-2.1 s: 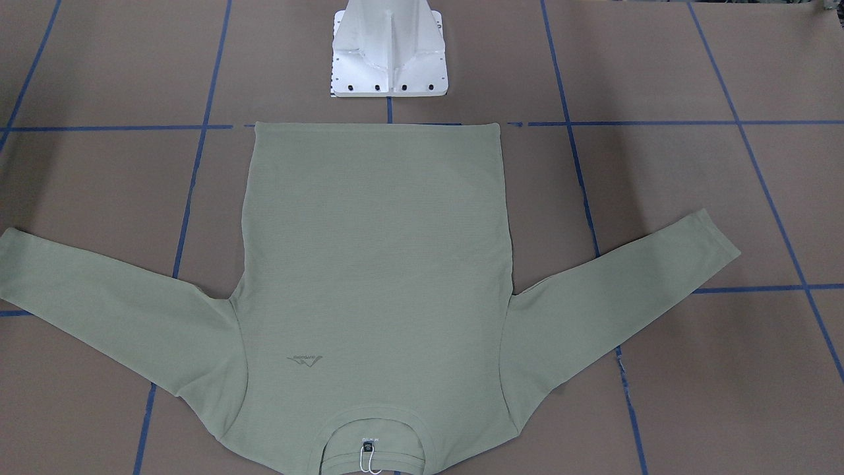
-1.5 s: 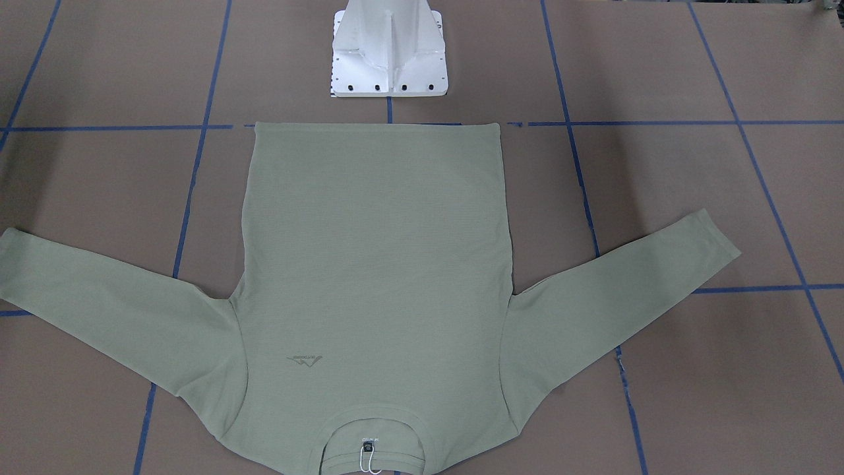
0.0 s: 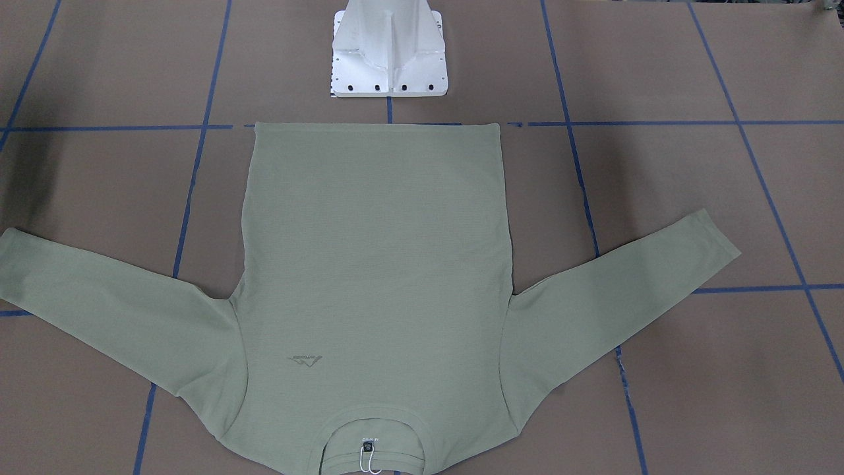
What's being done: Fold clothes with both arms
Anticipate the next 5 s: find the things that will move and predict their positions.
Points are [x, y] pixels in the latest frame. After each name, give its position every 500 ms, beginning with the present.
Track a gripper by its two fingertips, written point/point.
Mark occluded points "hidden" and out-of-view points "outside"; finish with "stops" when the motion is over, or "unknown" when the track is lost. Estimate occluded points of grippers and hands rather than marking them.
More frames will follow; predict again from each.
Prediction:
robot's right gripper: outside [27, 251]/outside outside outside outside [12, 254]/outside [15, 252]/outside [11, 251]/outside [10, 251]/outside [1, 255]/outside [3, 257]/[1, 258]

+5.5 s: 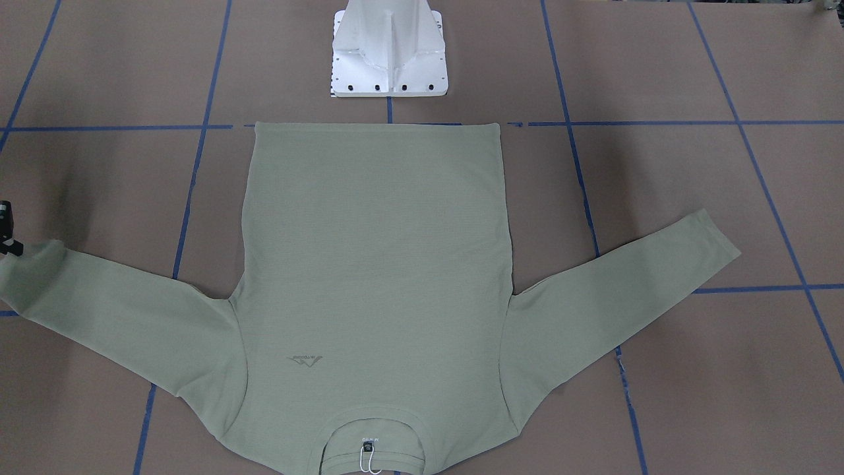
green long-sleeved shirt: [364, 306] [376, 307] [389, 308] [399, 309] stops
robot's left gripper: outside outside outside outside outside outside outside outside outside/[833, 228] [786, 229]/[748, 232] [733, 223]/[700, 233]
robot's right gripper: [23, 252]/[21, 253] [113, 274]/[110, 275] [269, 282]/[267, 283] [446, 254]/[444, 255] [466, 243]/[464, 244] [484, 240]/[483, 241] [534, 216]/[513, 227] [539, 214]/[492, 236] [464, 234]/[408, 247] [306, 235]/[243, 248] [213, 242]/[145, 257]

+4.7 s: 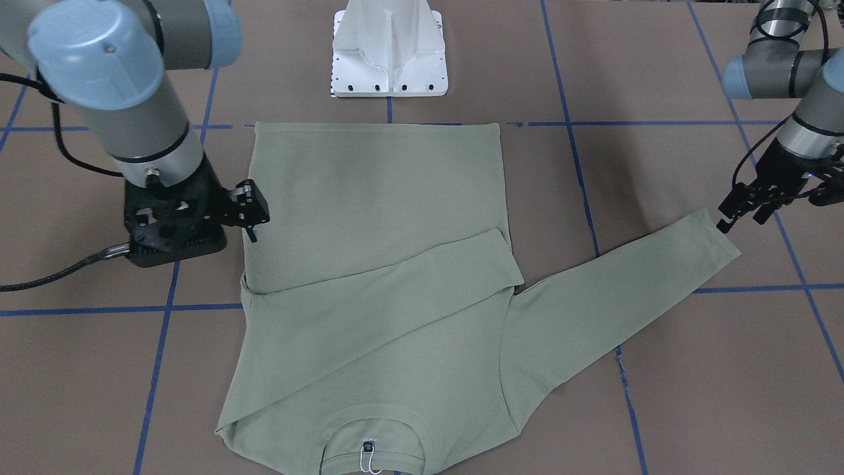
green long-sleeved shirt: [402, 307] [402, 307] [402, 307] [402, 307] [402, 307] [402, 307] [402, 307] [399, 308] [394, 308] [388, 308] [380, 306]
robot's left gripper: [759, 224]/[724, 231] [729, 222]/[697, 234] [730, 223]/[698, 236] [729, 226]/[699, 238] [725, 229]/[701, 238] [718, 233]/[705, 238] [708, 234]/[707, 234] [683, 229]/[682, 229] [621, 262]/[620, 263] [543, 281]/[541, 282] [408, 284]/[406, 284]
robot's right gripper: [259, 237]/[193, 252] [206, 242]/[138, 258] [203, 238]/[135, 255] [202, 230]/[134, 247] [202, 227]/[134, 244] [202, 225]/[133, 243] [200, 223]/[132, 241] [167, 208]/[99, 223] [122, 189]/[57, 198] [90, 172]/[26, 177] [79, 171]/[15, 174]

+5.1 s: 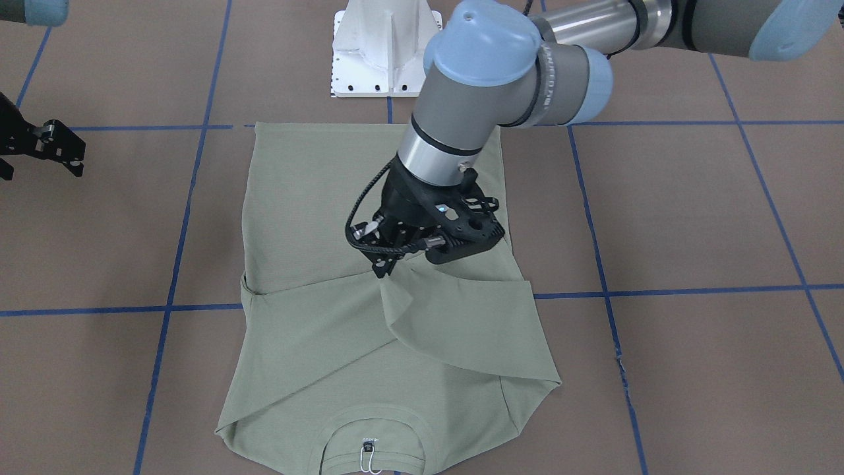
robot's left gripper: [386, 275]/[384, 275] [326, 252]/[324, 252] [289, 241]/[287, 242] [297, 234]/[261, 238] [338, 224]/[286, 226] [428, 193]/[378, 190] [497, 157]/[448, 151] [502, 147]/[454, 139] stops
robot's right gripper: [79, 171]/[16, 175] [82, 174]/[19, 177] [85, 178]/[22, 182] [91, 181]/[27, 185] [101, 183]/[38, 189] [187, 173]/[133, 178] [257, 129]/[210, 131] [264, 107]/[223, 109] [285, 119]/[245, 121] [282, 127]/[243, 128] [274, 129]/[251, 129]

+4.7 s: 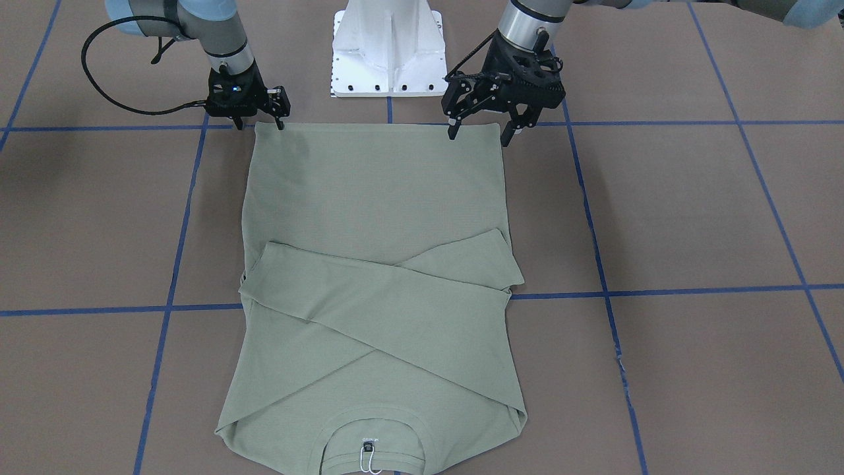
robot's left gripper: [501, 145]/[453, 138] [499, 145]/[451, 138] [500, 145]/[451, 138] [494, 139]/[448, 134] [476, 109]/[436, 111] [506, 118]/[469, 125] [503, 122]/[469, 129] [502, 123]/[470, 130] [498, 126]/[475, 131] [492, 129]/[480, 132] [483, 129]/[482, 129]
robot's right gripper: [281, 127]/[243, 128] [270, 130]/[256, 130] [265, 128]/[264, 128] [272, 120]/[270, 120] stops

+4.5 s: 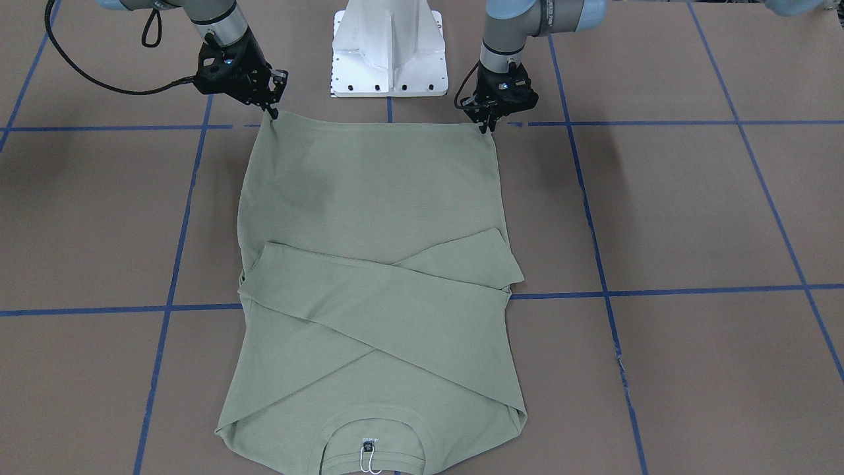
green long-sleeved shirt: [374, 302] [374, 292] [374, 282] [374, 259] [373, 207] [373, 216] [373, 225] [375, 252] [375, 266] stops
robot's left gripper: [491, 130]/[480, 132] [483, 128]/[482, 128] [484, 114]/[483, 114] [487, 70]/[486, 70] [477, 23]/[476, 23] [483, 33]/[482, 33] [499, 69]/[498, 69] [513, 111]/[512, 111] [527, 167]/[526, 167] [535, 235]/[534, 235] [529, 269]/[528, 269]
robot's right gripper: [276, 117]/[274, 117] [275, 117]/[273, 117] [275, 103]/[273, 104] [273, 57]/[271, 57] [268, 7]/[266, 8] [256, 32]/[254, 32] [257, 71]/[255, 72] [256, 146]/[254, 146] [250, 231]/[248, 231] [253, 291]/[251, 290] [237, 312]/[235, 311]

